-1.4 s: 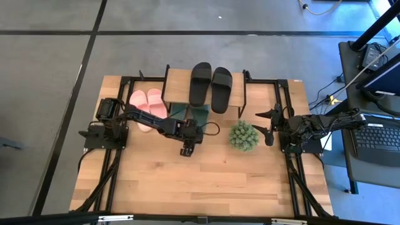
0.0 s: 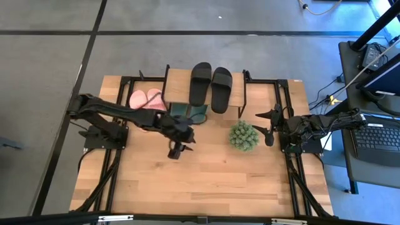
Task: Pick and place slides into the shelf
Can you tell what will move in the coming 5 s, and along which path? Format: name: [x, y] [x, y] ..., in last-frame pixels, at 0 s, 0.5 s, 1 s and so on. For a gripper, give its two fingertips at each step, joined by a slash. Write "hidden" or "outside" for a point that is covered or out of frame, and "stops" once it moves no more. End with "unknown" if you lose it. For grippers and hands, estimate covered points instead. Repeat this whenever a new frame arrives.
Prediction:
robot's left gripper: [195, 143]/[192, 149] [180, 137]/[178, 144] [172, 130]/[171, 137] [169, 125]/[169, 131] [165, 116]/[167, 122] [165, 116]/[167, 122] [165, 116]/[167, 122] [157, 108]/[160, 114] [149, 105]/[153, 110] [141, 105]/[145, 110] [138, 103]/[141, 107]

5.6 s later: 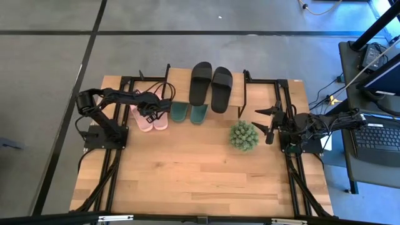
pink slide: [141, 111] [141, 111] [141, 111] [141, 111] [140, 111] [141, 116] [154, 132] [178, 144] [202, 145] [210, 132] [212, 126]
robot's left gripper: [139, 103]/[142, 108] [140, 103]/[143, 108] [140, 103]/[143, 107] [141, 104]/[141, 104] [137, 102]/[137, 102] [138, 104]/[138, 104] [147, 125]/[147, 125] [182, 136]/[182, 136] [208, 135]/[208, 135] [212, 124]/[212, 124] [212, 117]/[212, 118]

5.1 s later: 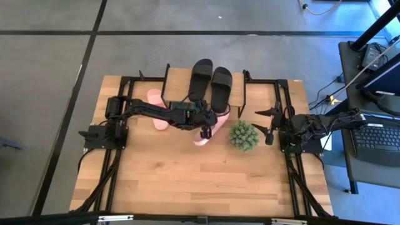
pink slide: [212, 125] [212, 125] [214, 126] [214, 125] [215, 125] [215, 123] [218, 118] [221, 112] [222, 108] stops
robot's left gripper: [212, 116]/[212, 116] [212, 114]/[212, 116] [211, 113]/[212, 117] [203, 134]/[202, 138] [204, 152]/[201, 156] [205, 151]/[203, 156] [208, 145]/[206, 150] [214, 134]/[213, 138] [215, 125]/[214, 129] [214, 133]/[213, 137] [203, 128]/[201, 133]

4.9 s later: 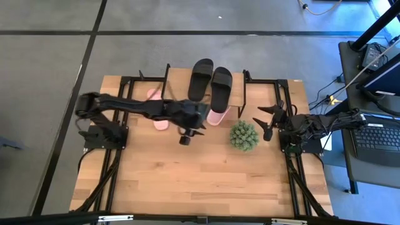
robot's left gripper: [205, 129]/[204, 134] [191, 132]/[190, 137] [185, 137]/[183, 143] [186, 132]/[185, 138] [194, 130]/[194, 135] [213, 128]/[214, 132] [224, 129]/[224, 133] [227, 127]/[228, 132] [232, 128]/[233, 132] [236, 133]/[236, 137] [237, 138]/[237, 143]
robot's right gripper: [253, 118]/[258, 108] [253, 118]/[258, 108] [252, 120]/[256, 110] [249, 127]/[250, 116] [251, 128]/[253, 117] [261, 127]/[267, 119] [259, 122]/[267, 115] [259, 122]/[267, 116] stops

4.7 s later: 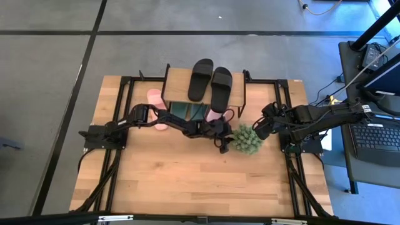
robot's left gripper: [236, 135]/[237, 139] [238, 141]/[238, 146] [239, 149]/[239, 154] [232, 154]/[232, 158] [219, 146]/[218, 151] [200, 124]/[200, 129] [174, 109]/[176, 113] [166, 111]/[168, 115] [166, 114]/[168, 118] [165, 114]/[167, 119] [165, 114]/[169, 122]
robot's right gripper: [258, 123]/[266, 116] [253, 123]/[260, 115] [252, 123]/[259, 115] [252, 123]/[259, 115] [252, 123]/[259, 115] [252, 119]/[259, 111] [250, 117]/[257, 109] stops

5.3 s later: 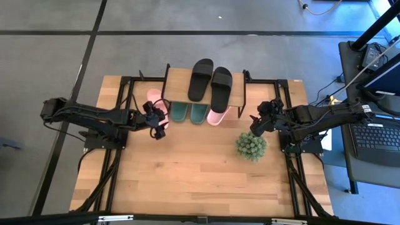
pink slide: [157, 109] [157, 109] [157, 109] [157, 109] [157, 109] [156, 109] [156, 109] [153, 109] [151, 106] [163, 107] [176, 109]
robot's left gripper: [164, 113]/[168, 122] [155, 106]/[161, 114] [150, 101]/[156, 108] [151, 98]/[156, 105] [148, 97]/[155, 103] [150, 98]/[155, 104] [151, 99]/[152, 100] [149, 99]/[149, 99] [144, 94]/[144, 94] [142, 85]/[142, 85] [167, 90]/[167, 90]
robot's right gripper: [250, 115]/[258, 107] [251, 115]/[258, 107] [250, 115]/[258, 107] [249, 115]/[256, 107] [247, 114]/[254, 107] [247, 114]/[254, 107] [247, 115]/[254, 107] [247, 115]/[254, 107] [247, 115]/[254, 106] [247, 115]/[254, 106] [239, 119]/[242, 108]

